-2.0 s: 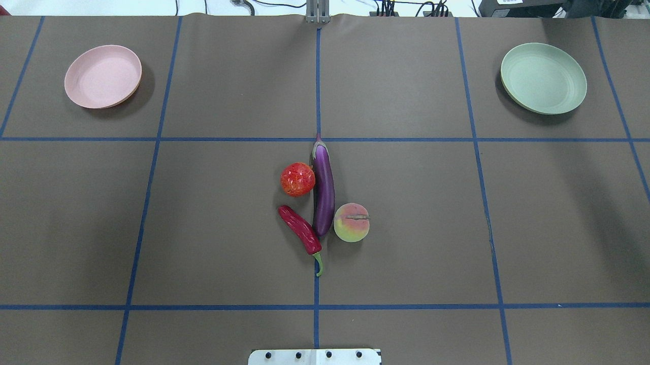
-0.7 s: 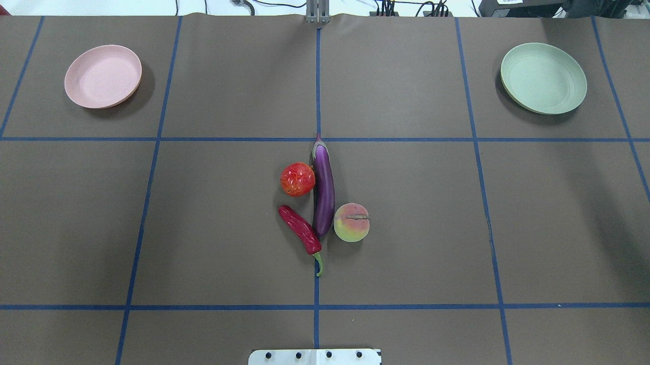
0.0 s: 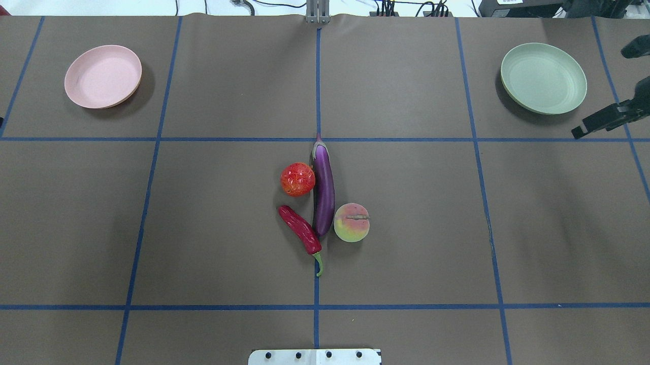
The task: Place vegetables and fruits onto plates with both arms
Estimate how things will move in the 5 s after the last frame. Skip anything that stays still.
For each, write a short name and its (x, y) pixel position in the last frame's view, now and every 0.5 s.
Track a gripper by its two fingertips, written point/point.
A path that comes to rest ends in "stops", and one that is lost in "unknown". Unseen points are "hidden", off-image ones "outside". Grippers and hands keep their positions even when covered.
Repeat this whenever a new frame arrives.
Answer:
yellow-pink peach: (351, 222) (351, 222) (351, 222) (351, 222) (351, 222) (351, 222) (351, 222) (353, 219) (384, 176) (459, 110) (502, 80)
robot's left gripper: outside (45, 124)/(80, 120) (102, 129)/(138, 123) (126, 135)/(163, 128) (128, 136)/(165, 129) (128, 136)/(164, 130) (128, 136)/(164, 130) (131, 135)/(168, 128) (180, 132)/(218, 124) (259, 123)/(297, 117) (289, 137)/(326, 137)
robot's right gripper: (573, 135)/(602, 128) (513, 132)/(546, 129) (436, 143)/(472, 147) (363, 185)/(402, 195) (339, 212)/(376, 223) (335, 214)/(372, 225) (333, 215)/(369, 226) (334, 217)/(365, 225) (367, 170)/(398, 181) (441, 105)/(472, 111) (491, 68)/(521, 71)

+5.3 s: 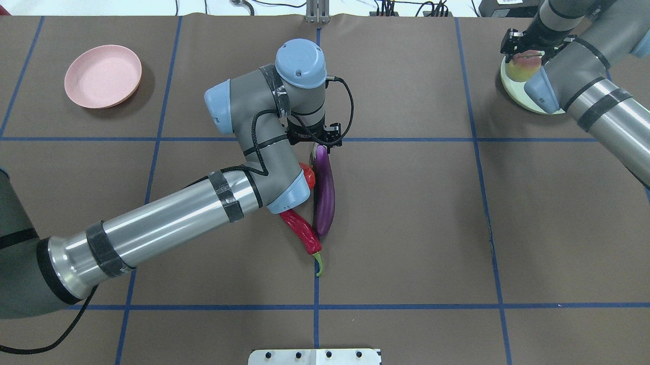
yellow-pink peach: (523, 66) (536, 69) (545, 71) (547, 72) (547, 72) (552, 78) (565, 75) (553, 80) stops
purple eggplant: (323, 188) (323, 188) (323, 188) (323, 188) (323, 188) (323, 188) (325, 186) (338, 171) (324, 134) (251, 101) (153, 72)
robot's left gripper: (291, 149)/(327, 150) (293, 158)/(328, 159) (294, 159)/(327, 160) (300, 153)/(334, 153) (300, 150)/(334, 150) (302, 157)/(333, 158) (311, 159)/(334, 160) (327, 145)/(341, 144) (318, 108)/(333, 105) (250, 73)/(265, 72) (149, 45)/(163, 46)
robot's right gripper: (506, 63)/(536, 66) (523, 64)/(553, 67) (528, 70)/(558, 73) (530, 70)/(561, 72) (530, 71)/(561, 73) (535, 77)/(566, 79) (541, 69)/(579, 70) (536, 64)/(573, 66) (511, 72)/(547, 75) (439, 102)/(473, 109) (374, 143)/(409, 153)

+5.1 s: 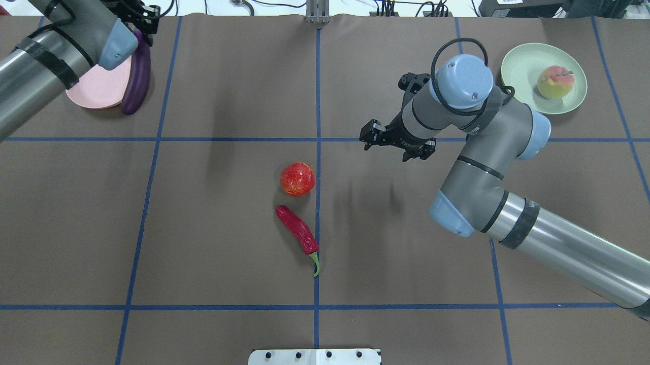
purple eggplant: (138, 68) (108, 66) (87, 64) (95, 66) (99, 66) (100, 66) (100, 66) (100, 66) (100, 66) hidden (100, 66)
red pomegranate: (298, 179) (298, 179) (298, 179) (298, 179) (298, 179) (298, 179) (297, 180) (297, 181) (301, 168) (329, 130) (392, 82)
robot's left gripper: (136, 44)/(150, 44) (69, 41)/(83, 39) (71, 47)/(84, 43) (74, 48)/(89, 43) (65, 45)/(98, 35) (69, 44)/(104, 34) (73, 45)/(108, 35) (81, 40)/(115, 29) (126, 51)/(159, 34) (215, 110)/(242, 84) (258, 174)/(283, 145)
robot's right gripper: (368, 147)/(403, 157) (345, 162)/(380, 173) (342, 163)/(378, 173) (341, 165)/(377, 175) (321, 169)/(356, 181) (291, 170)/(327, 184) (282, 175)/(317, 189) (281, 175)/(313, 188) (283, 169)/(310, 181) (312, 120)/(340, 134) (378, 75)/(405, 87)

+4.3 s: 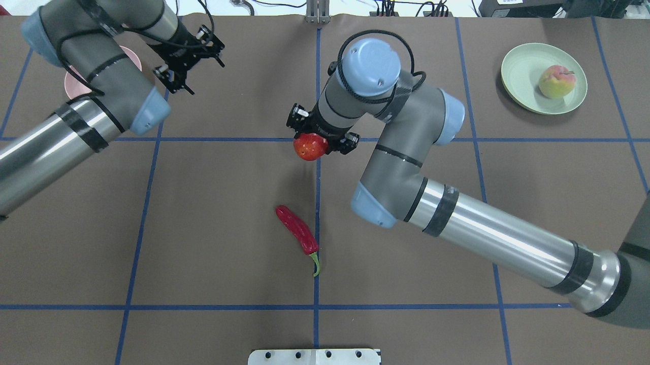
red pomegranate: (310, 144) (373, 96) (435, 60) (493, 35) (518, 37) (526, 49) (526, 62) (525, 61) (525, 61) hidden (525, 61)
red chili pepper: (300, 235) (300, 235) (300, 235) (300, 235) (297, 240) (292, 223) (279, 185) (228, 113) (123, 45) (102, 38) (117, 54)
robot's left gripper: (192, 91)/(220, 67) (248, 154)/(273, 125) (275, 215)/(299, 187) (286, 246)/(309, 219) (291, 252)/(311, 231) (299, 237)/(308, 227) (286, 196)/(295, 186) (230, 120)/(240, 111) (125, 53)/(137, 48) (100, 44)/(112, 39) (107, 48)/(123, 41)
robot's right gripper: (298, 137)/(326, 151) (357, 87)/(385, 100) (425, 51)/(452, 60) (478, 32)/(506, 40) (506, 33)/(534, 40) (516, 44)/(545, 50) (520, 52)/(556, 59) (510, 46)/(546, 53) (488, 66)/(524, 75) (478, 85)/(514, 95) (484, 111)/(520, 122)

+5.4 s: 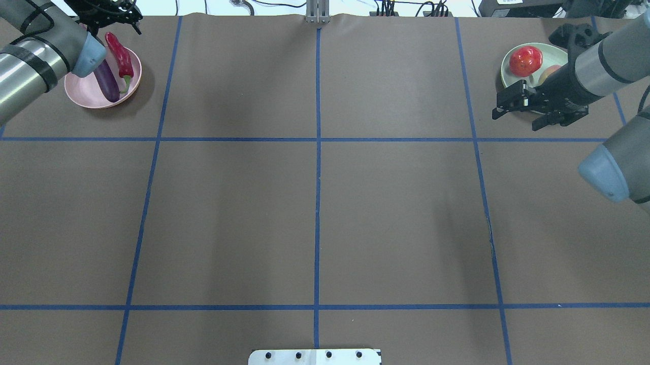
robot's left gripper: (104, 47)/(137, 35) (80, 60)/(115, 51) outside/(36, 97) outside outside outside outside outside outside stops
robot's right gripper: (494, 118)/(530, 128) (527, 126)/(565, 137) (597, 137)/(635, 142) outside outside outside outside outside outside outside outside

